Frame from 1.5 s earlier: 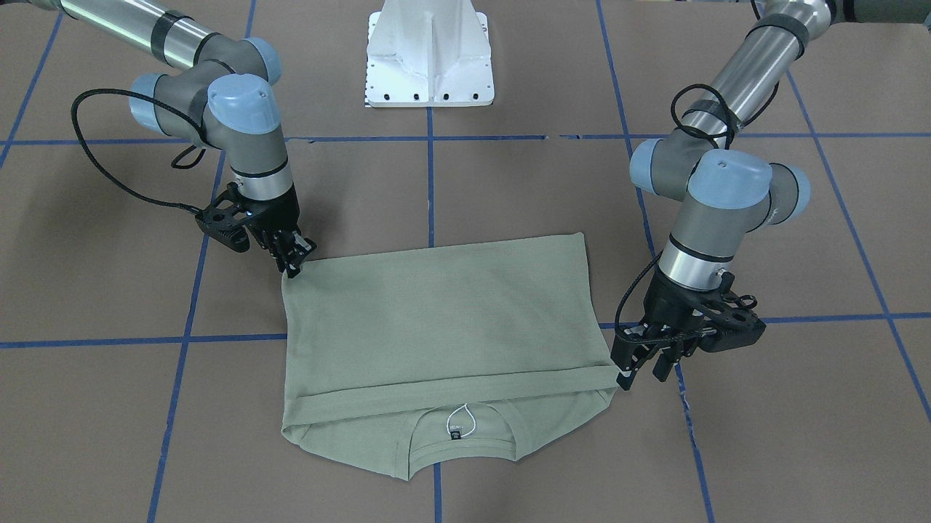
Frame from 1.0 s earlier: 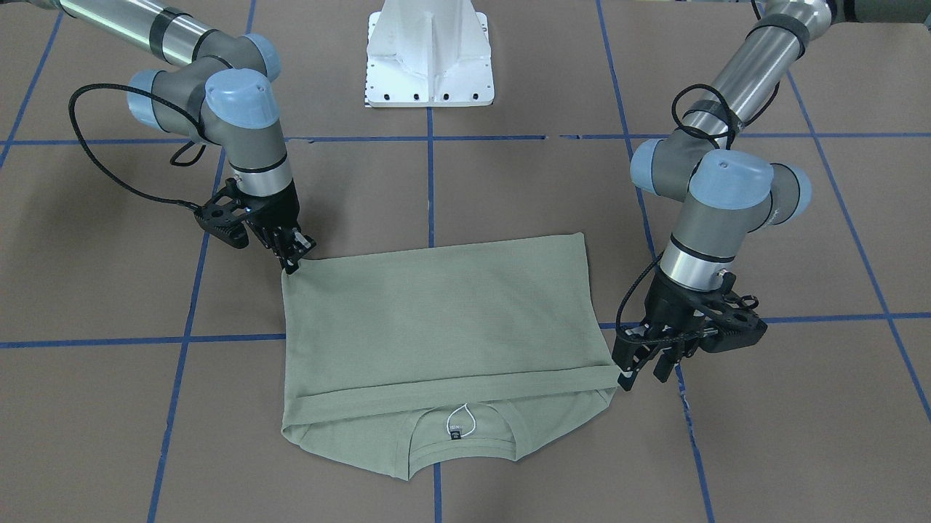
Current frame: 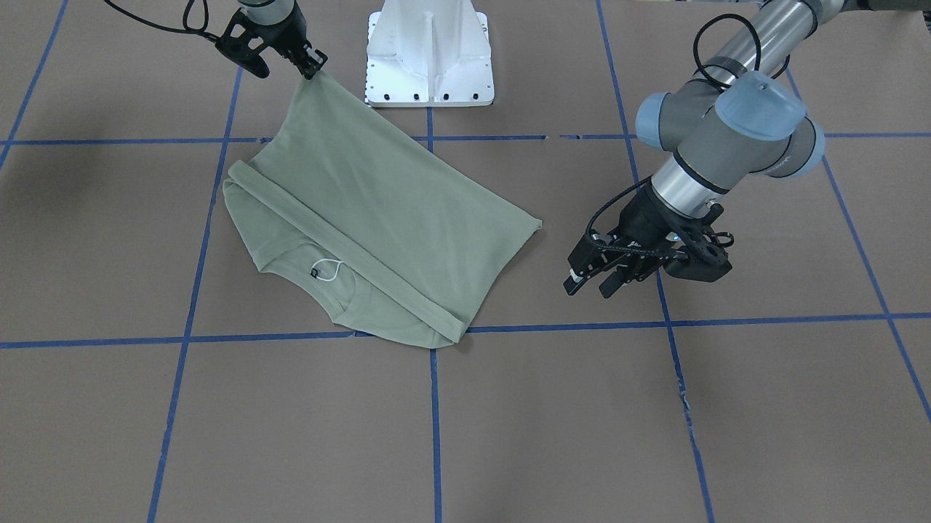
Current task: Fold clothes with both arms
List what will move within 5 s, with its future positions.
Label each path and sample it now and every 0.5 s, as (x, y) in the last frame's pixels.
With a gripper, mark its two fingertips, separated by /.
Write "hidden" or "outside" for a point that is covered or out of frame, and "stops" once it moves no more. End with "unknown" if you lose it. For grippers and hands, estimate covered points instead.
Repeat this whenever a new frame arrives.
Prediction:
robot's left gripper: (600, 298)/(567, 295) (582, 263)/(552, 262) (553, 238)/(525, 242) (532, 217)/(505, 228) (536, 212)/(510, 226) (530, 207)/(506, 219) (528, 212)/(509, 220) (529, 222)/(526, 223) (532, 224)/(532, 224) (539, 215)/(524, 221) (532, 209)/(518, 214)
robot's right gripper: (311, 78)/(310, 77) (315, 51)/(294, 38) (324, 84)/(288, 58) (302, 133)/(267, 109) (300, 164)/(262, 141) (307, 176)/(269, 152) (315, 182)/(277, 158) stops

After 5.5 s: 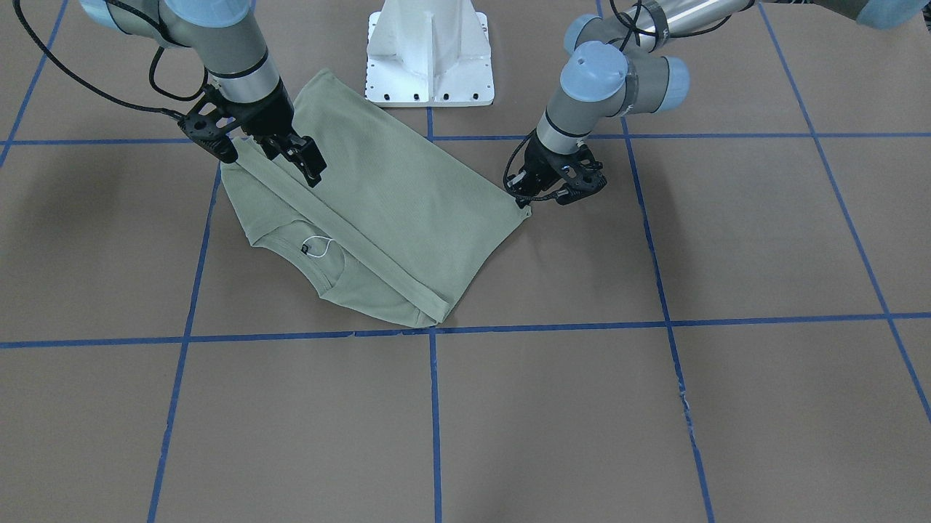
green T-shirt: (367, 209) (385, 218) (406, 238) (433, 279) (449, 304) stops
robot's left gripper: (522, 205)/(518, 207) (537, 225)/(537, 225) (568, 288)/(567, 289) (568, 390)/(568, 391) (557, 426)/(556, 427) (592, 375)/(565, 381) (630, 336)/(604, 338) (650, 321)/(626, 323) stops
robot's right gripper: (315, 184)/(277, 159) (314, 187)/(276, 162) (316, 190)/(278, 165) (321, 199)/(282, 176) (336, 199)/(297, 179) (377, 211)/(333, 195) (407, 201)/(358, 196) (417, 187)/(369, 188) (420, 183)/(373, 186) (414, 177)/(369, 180) (403, 175)/(358, 178)

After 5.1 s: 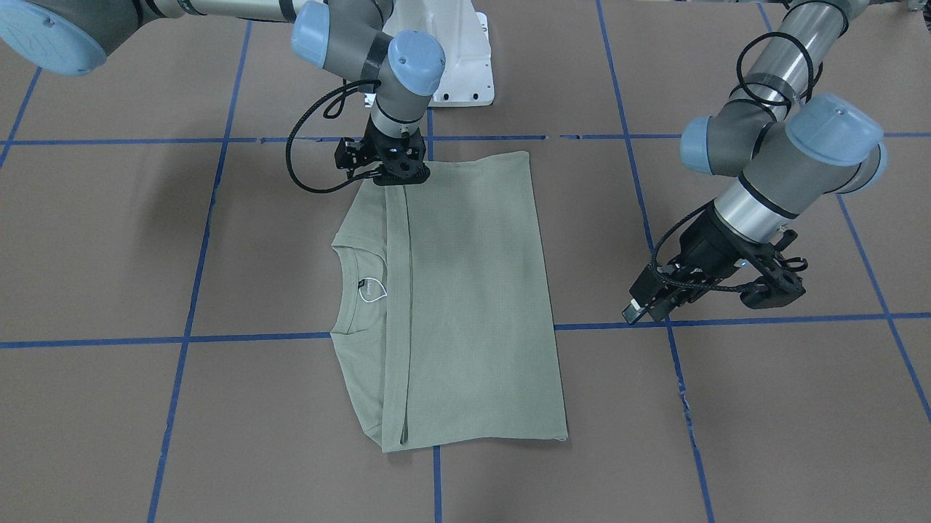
robot's left gripper: (651, 319)/(627, 321) (649, 312)/(625, 313) (649, 308)/(624, 310) (650, 306)/(625, 308) (652, 304)/(627, 305) (652, 301)/(627, 302) (653, 292)/(627, 293) (656, 291)/(630, 293) (653, 287)/(627, 289) (651, 282)/(623, 282) (654, 268)/(620, 267)
robot's right gripper: (396, 174)/(351, 176) (337, 165)/(290, 168) (348, 172)/(299, 177) (380, 233)/(330, 239) (393, 281)/(343, 289) (337, 311)/(283, 323) (334, 322)/(276, 335) (386, 342)/(326, 349) (399, 308)/(345, 299) (396, 234)/(355, 217) (398, 194)/(366, 171)

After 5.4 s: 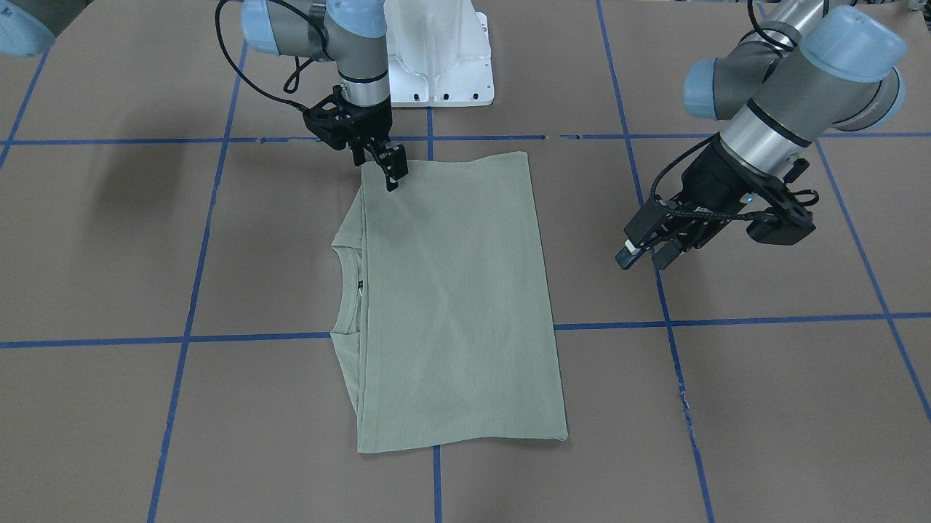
robot's left gripper: (655, 267)/(621, 266) (654, 265)/(620, 263) (655, 262)/(620, 260) (656, 262)/(621, 260) (663, 256)/(630, 254) (648, 243)/(617, 243) (573, 199)/(549, 205) (536, 155)/(515, 165) (528, 152)/(508, 162) (524, 157)/(507, 166) (513, 161)/(511, 162)
robot's right gripper: (392, 190)/(362, 167) (392, 187)/(363, 165) (389, 187)/(364, 168) (384, 187)/(369, 175) (378, 184)/(375, 182) (379, 176)/(377, 174) (376, 172)/(374, 170) stops

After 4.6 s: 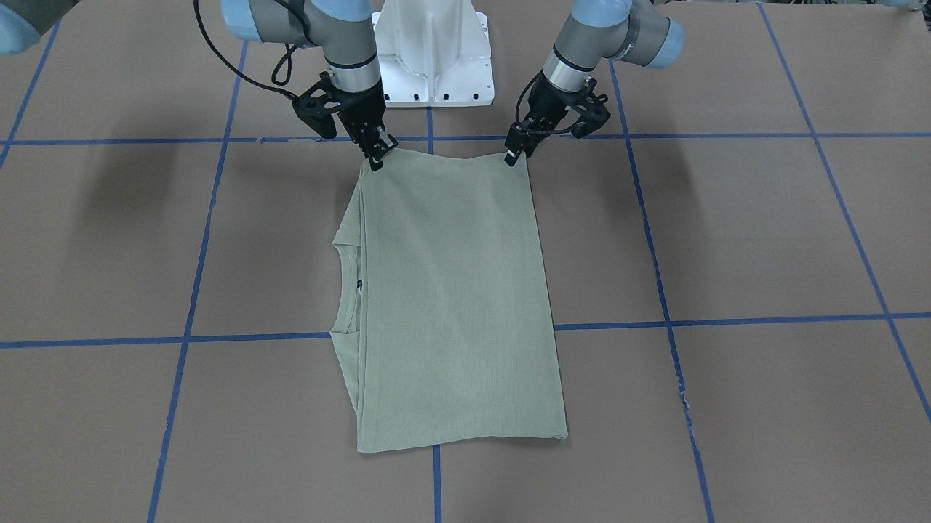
green T-shirt: (448, 302) (447, 300) (442, 266) (437, 227) (436, 223) (437, 252) (438, 270) (439, 275) stops
robot's left gripper: (523, 158)/(508, 166) (512, 160)/(510, 160) (509, 120)/(507, 121) (492, 65)/(491, 66) (507, 100)/(506, 100) (519, 175)/(517, 175) (529, 225)/(527, 226) (572, 306)/(565, 309) (647, 351)/(606, 362) (783, 349)/(729, 342) outside/(888, 308)
robot's right gripper: (377, 169)/(374, 167) (377, 168)/(375, 166) (370, 143)/(367, 141) (368, 95)/(365, 93) (356, 132)/(353, 130) (357, 203)/(354, 200) (371, 256)/(368, 253) (355, 322)/(345, 313) (282, 412)/(235, 386) (119, 420)/(61, 402) outside

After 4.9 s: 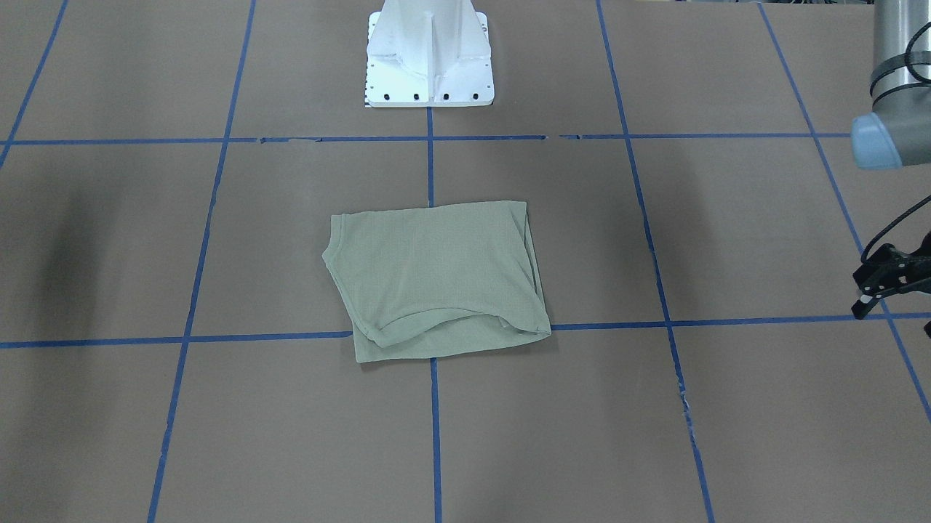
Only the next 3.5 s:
robot's left gripper: (921, 337)/(854, 318) outside outside outside outside outside outside outside

